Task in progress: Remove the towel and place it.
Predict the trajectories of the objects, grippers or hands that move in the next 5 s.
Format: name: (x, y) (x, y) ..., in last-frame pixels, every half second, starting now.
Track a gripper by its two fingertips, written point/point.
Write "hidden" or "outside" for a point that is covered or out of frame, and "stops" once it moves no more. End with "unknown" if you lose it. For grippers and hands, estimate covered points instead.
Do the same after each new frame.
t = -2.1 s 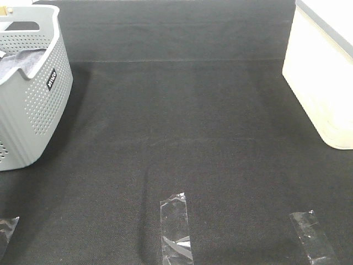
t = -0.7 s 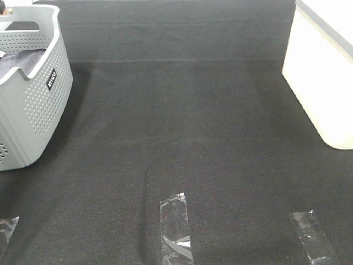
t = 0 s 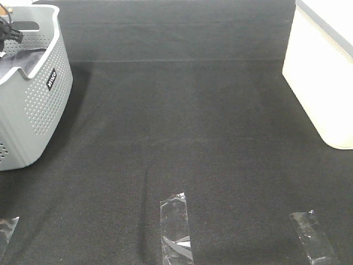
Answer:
grey towel: (13, 64) (13, 64) (13, 64) (13, 64) (15, 52) (23, 38) (40, 37) (70, 45) (100, 52) (112, 55) (116, 52)
left gripper: (0, 49)/(2, 50) (0, 56)/(2, 58) (0, 60)/(1, 61) (0, 57)/(0, 57) outside outside outside outside outside outside outside
right gripper: outside outside outside outside outside outside outside outside (270, 104)/(279, 89) (248, 94)/(259, 76) (193, 114)/(209, 93)

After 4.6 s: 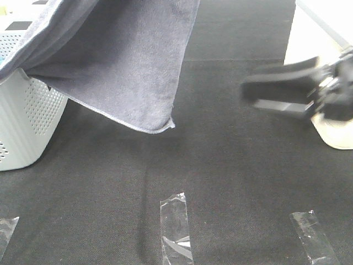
grey towel: (114, 55) (117, 51) (117, 51) (121, 48) (125, 53) (132, 42) (145, 32) (165, 47) (184, 62) (191, 67) (175, 52)
right gripper: (242, 92)/(254, 72) (181, 120)/(198, 98) (167, 119)/(182, 103) (163, 106)/(177, 93) (171, 90)/(175, 85) (202, 67)/(202, 63) outside outside outside outside outside

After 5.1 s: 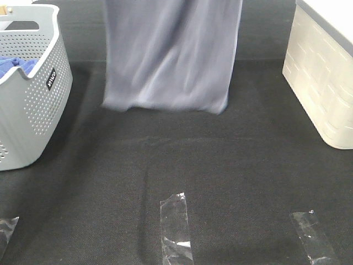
grey towel: (171, 49) (195, 24) (186, 41) (190, 53) (196, 65) (195, 97) (191, 131) (188, 165) (184, 190) stops
left gripper: outside outside outside (101, 30)/(105, 30) (95, 39)/(100, 40) (79, 76)/(87, 77) outside outside outside outside outside
right gripper: outside outside outside (264, 24)/(268, 24) (272, 47)/(277, 47) (297, 81)/(303, 82) outside outside outside outside outside

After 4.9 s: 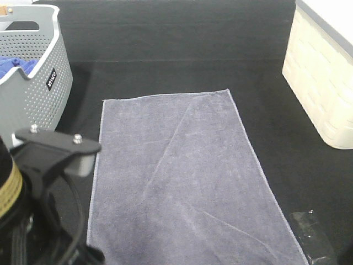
grey towel: (184, 190) (184, 190) (184, 190) (184, 190) (184, 190) (184, 190) (184, 190) (192, 187) (200, 183) stops
left gripper: outside (33, 165)/(98, 172) (43, 84)/(98, 87) (91, 65)/(132, 69) (114, 75)/(148, 79) (111, 80)/(144, 87) (110, 80)/(143, 88) (106, 79)/(136, 83) (106, 85)/(132, 85) (117, 102)/(135, 102) (125, 97)/(131, 97)
right gripper: outside (300, 146)/(336, 143) (258, 79)/(288, 79) (238, 70)/(258, 67) (224, 85)/(241, 81) (220, 93)/(234, 91) (223, 95)/(229, 94) (235, 85)/(239, 84) (246, 75)/(249, 74) (245, 74)/(249, 74) (244, 71)/(248, 71)

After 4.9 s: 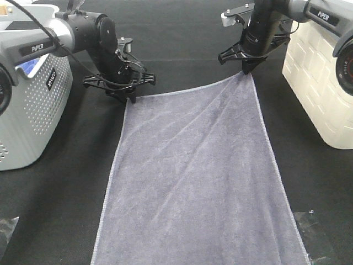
grey towel: (200, 183) (197, 177) (194, 172) stops
left gripper: (126, 103)/(133, 103) (122, 82)/(127, 82) (120, 63)/(123, 64) (123, 59)/(126, 60) (127, 54)/(130, 55) (129, 54)/(132, 55) (127, 59)/(136, 59) (124, 39)/(136, 38) outside outside outside
right gripper: (245, 74)/(248, 73) (243, 65)/(246, 64) (241, 56)/(244, 56) (237, 55)/(240, 54) (233, 53)/(236, 53) (230, 54)/(233, 54) (226, 59)/(235, 57) (225, 51)/(237, 48) outside outside outside

